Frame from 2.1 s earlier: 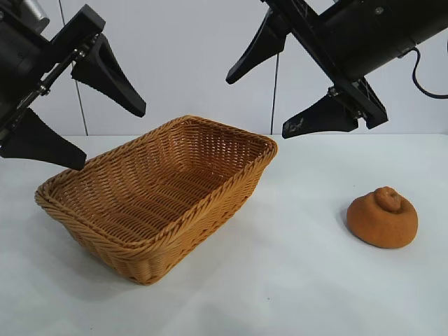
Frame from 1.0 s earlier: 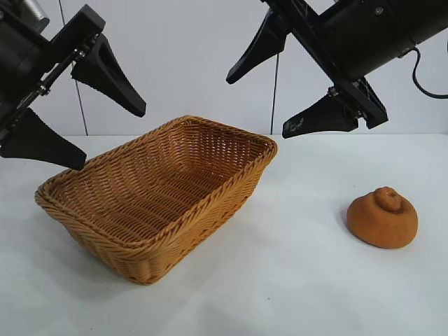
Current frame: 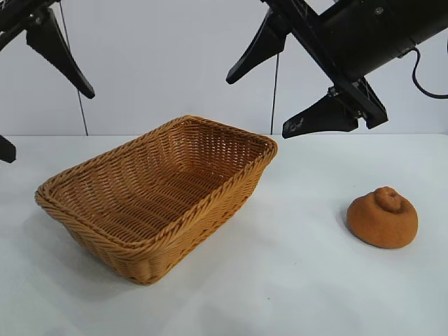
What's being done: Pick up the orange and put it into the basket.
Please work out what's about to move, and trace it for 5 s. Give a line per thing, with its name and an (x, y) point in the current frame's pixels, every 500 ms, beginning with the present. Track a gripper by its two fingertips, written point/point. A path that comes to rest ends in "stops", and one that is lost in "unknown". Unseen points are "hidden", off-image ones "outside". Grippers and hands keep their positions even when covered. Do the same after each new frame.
brown wicker basket: (157, 197) (157, 197) (157, 197) (157, 197) (168, 196) (180, 175) (183, 187) (193, 197) (194, 205) (195, 211) (196, 214)
robot's left gripper: (24, 146)/(76, 108) (6, 160)/(62, 124) (56, 222)/(102, 189) (61, 257)/(100, 229) (81, 241)/(88, 236) (77, 181)/(83, 178) (81, 186)/(88, 184) (95, 193)/(101, 191) (103, 204)/(109, 203) (90, 212)/(128, 200) (27, 138)/(71, 137)

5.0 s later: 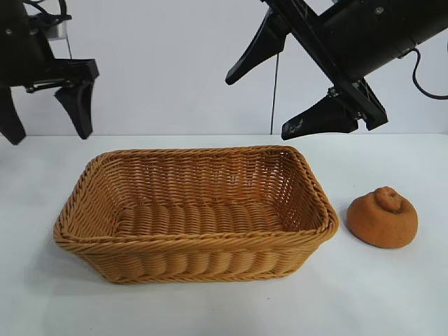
plush orange with knobbed top: (382, 218) (382, 218) (382, 218) (382, 218) (382, 218) (382, 218) (382, 218) (382, 218) (382, 218) (391, 222) (393, 211)
robot's left gripper: (36, 144)/(80, 142) outside/(2, 136) outside outside stops
robot's right gripper: (241, 98)/(275, 131) (241, 99)/(275, 132) (240, 100)/(274, 134) (240, 102)/(274, 135) (240, 102)/(274, 135) (239, 102)/(274, 136) (270, 117)/(310, 139) (387, 141)/(438, 146) (389, 161)/(434, 171) (366, 234)/(407, 242) (388, 239)/(395, 240)

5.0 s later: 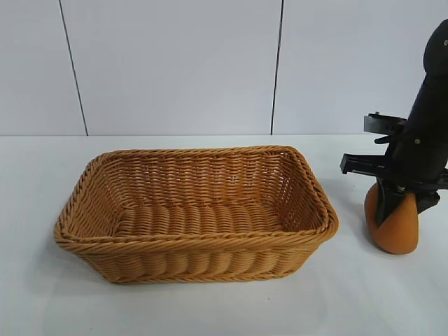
plush orange with knobbed top: (392, 218) (404, 135) (364, 96) (236, 120) (196, 201) (183, 213) stops
robot's right gripper: (386, 241)/(395, 242) (402, 152)/(408, 153) (361, 112)/(366, 114) (221, 128)/(227, 130) (190, 206)/(196, 207) (173, 201)/(213, 202) (219, 140)/(260, 132) (301, 123)/(340, 119) (387, 120)/(428, 119) (408, 135)/outside outside

